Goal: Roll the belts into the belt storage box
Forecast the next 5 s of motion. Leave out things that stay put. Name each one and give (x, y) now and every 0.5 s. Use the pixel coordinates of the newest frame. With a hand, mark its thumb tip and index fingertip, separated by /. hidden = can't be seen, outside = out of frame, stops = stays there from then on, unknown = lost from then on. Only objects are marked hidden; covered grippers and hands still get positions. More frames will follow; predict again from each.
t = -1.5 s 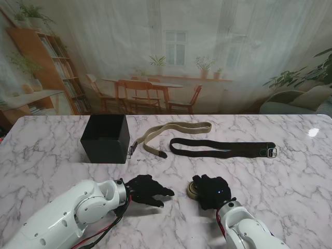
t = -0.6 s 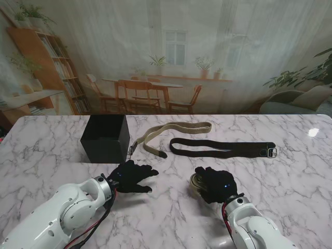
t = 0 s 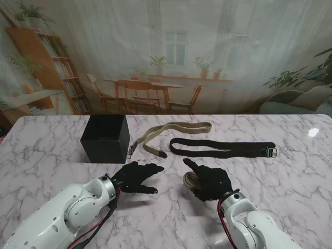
rolled khaki belt: (197, 183) (190, 183) (183, 183) (178, 183) (176, 184) (174, 183) (166, 169) (147, 137) (124, 113) (103, 105) (94, 111)
left robot hand: (157, 192)/(163, 169) (163, 192)/(169, 170) (170, 192)/(176, 170) (173, 192)/(178, 171) (171, 192)/(174, 173) (168, 189)/(172, 171) (159, 176)/(167, 158) (140, 145)/(143, 125) (119, 122)/(118, 100) (99, 114)/(97, 94) (89, 120)/(87, 98)
right robot hand: (192, 190)/(184, 160) (185, 189)/(177, 160) (178, 189)/(170, 160) (174, 189)/(167, 160) (173, 189)/(169, 159) (177, 184)/(180, 154) (194, 167)/(202, 141) (203, 162)/(212, 140) (209, 162)/(217, 141) stops

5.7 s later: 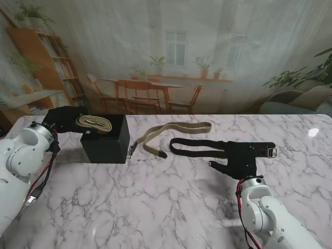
rolled khaki belt: (94, 124) (99, 127) (101, 136) (101, 138) hidden (101, 138) stops
left robot hand: (89, 132)/(89, 113) (97, 133)/(97, 116) (101, 133)/(98, 111) (111, 132)/(109, 116) (136, 151)/(138, 139) (151, 166)/(152, 156) stops
right robot hand: (209, 163)/(217, 143) (209, 164)/(217, 143) (210, 164)/(220, 143) (212, 164)/(228, 142) (216, 163)/(232, 142) (224, 167)/(229, 142) (219, 163)/(224, 141) (219, 164)/(223, 145) (220, 164)/(223, 150) (221, 165)/(224, 157) (222, 167)/(224, 160)

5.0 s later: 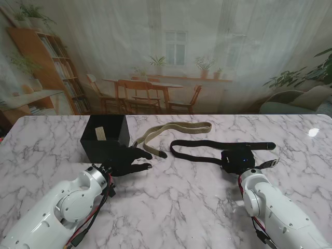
dark brown belt: (223, 154) (220, 158) (218, 163) (217, 166) (214, 169) (211, 170) (204, 176) (194, 180) (190, 183) (186, 183) (178, 184)
left robot hand: (151, 167)/(152, 157) (160, 171)/(165, 155) (169, 176)/(178, 153) (182, 173)/(195, 153) (185, 173)/(196, 162) (187, 174)/(192, 170) (174, 181)/(178, 177) (159, 190)/(163, 187) (153, 195)/(157, 192) (149, 195)/(153, 192) (136, 199)/(141, 195)
right robot hand: (222, 167)/(224, 160) (221, 169)/(222, 162) (221, 172)/(221, 165) (220, 179)/(219, 172) (220, 184)/(219, 177) (222, 185)/(220, 179) (214, 192)/(211, 186) (203, 199)/(200, 187) (207, 208)/(206, 188) (211, 212)/(212, 198) (211, 204)/(209, 197)

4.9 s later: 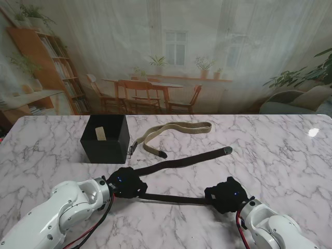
dark brown belt: (180, 184) (172, 186) (161, 189) (152, 191) (150, 191) stops
left robot hand: (139, 197)/(144, 193) (126, 209)/(131, 200) (112, 210)/(116, 202) (101, 209)/(105, 199) (101, 205)/(106, 191) (108, 193)/(109, 178) (113, 181)/(117, 167) (115, 181)/(118, 167) stops
right robot hand: (210, 204)/(208, 197) (214, 203)/(212, 196) (217, 201)/(214, 195) (215, 200)/(214, 193) (215, 200)/(214, 188) (220, 196)/(218, 172) (219, 199)/(221, 183) (218, 200)/(220, 188) (218, 199)/(219, 190) (217, 196)/(212, 187) (215, 193)/(205, 185)

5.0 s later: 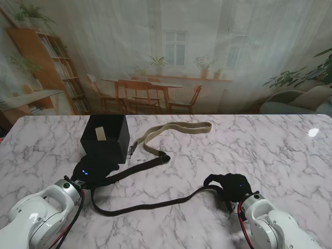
dark brown belt: (149, 189) (150, 188) (150, 188) (150, 188) (150, 188) (150, 188) (151, 188) (151, 188) (153, 188) (155, 189) (156, 190)
right robot hand: (215, 193)/(205, 185) (212, 192)/(209, 177) (228, 187)/(219, 172) (239, 202)/(219, 184) (236, 205)/(222, 186) (229, 205)/(224, 187) (220, 204)/(220, 189) (217, 201)/(215, 188) (217, 198)/(208, 184) (218, 203)/(216, 192) (223, 204)/(217, 192)

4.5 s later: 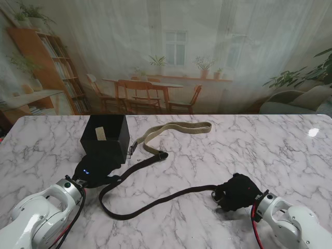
dark brown belt: (155, 189) (156, 190) (157, 190) (159, 191) (158, 191) (159, 190) (160, 188) (161, 187) stops
left robot hand: (120, 179)/(120, 166) (120, 179)/(121, 166) (120, 179)/(121, 166) (121, 179)/(122, 166) (135, 192)/(138, 179) (144, 207)/(149, 191) (148, 215)/(155, 198) (147, 214)/(154, 197) stops
right robot hand: (218, 203)/(216, 192) (223, 204)/(217, 192) (228, 204)/(219, 191) (226, 207)/(221, 190) (218, 202)/(216, 190) (216, 197)/(214, 184) (214, 193)/(210, 182) (215, 194)/(208, 185) (218, 197)/(212, 186) (222, 200)/(214, 187) (221, 202)/(215, 187)

